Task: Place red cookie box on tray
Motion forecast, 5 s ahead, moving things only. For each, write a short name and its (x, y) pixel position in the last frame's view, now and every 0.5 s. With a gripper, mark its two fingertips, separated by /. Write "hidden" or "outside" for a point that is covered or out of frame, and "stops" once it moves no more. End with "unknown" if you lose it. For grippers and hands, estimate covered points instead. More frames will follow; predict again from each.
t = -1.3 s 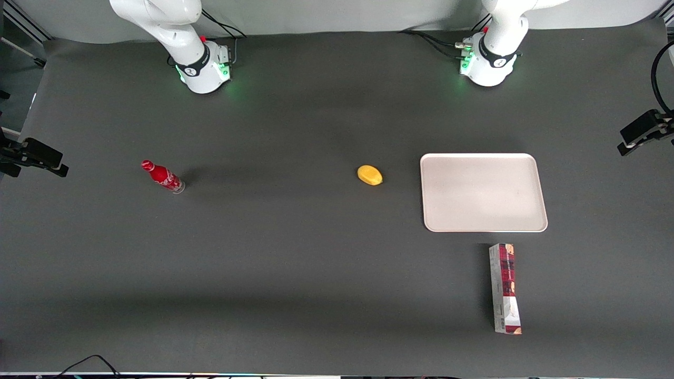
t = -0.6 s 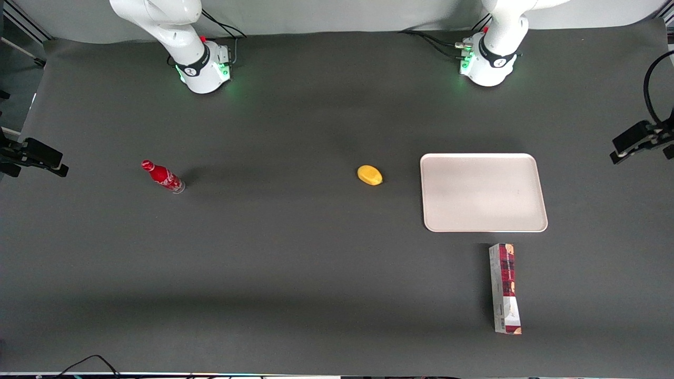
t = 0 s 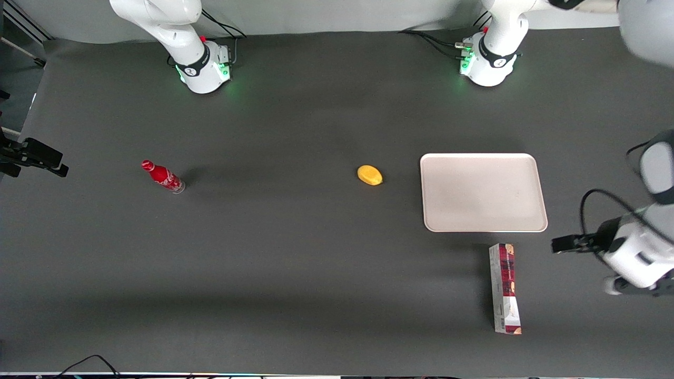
red cookie box: (506, 288) (506, 288) (506, 288) (506, 288) (506, 288) (520, 284) (542, 270) (587, 224) (623, 176) (612, 172) (586, 177)
right gripper: (552, 241)/(553, 252) (514, 265)/(515, 275) (493, 276)/(494, 286) (485, 282)/(486, 292) (490, 284)/(491, 294) (503, 278)/(504, 288) (523, 264)/(524, 274) (566, 219)/(569, 230) (603, 178)/(605, 188) (594, 173)/(596, 182) (571, 178)/(573, 186)

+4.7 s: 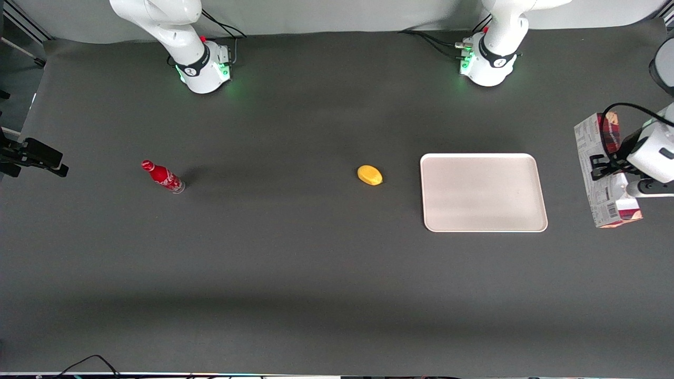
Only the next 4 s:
red cookie box: (608, 171) (571, 180) (543, 183) (538, 185) (533, 188) stops
right gripper: (591, 172)/(593, 180) (557, 181)/(560, 189) (532, 181)/(534, 189) (529, 183)/(531, 191) (527, 185)/(529, 193) (537, 187)/(539, 196) (575, 182)/(577, 190) (604, 164)/(606, 173) (607, 160)/(609, 168)

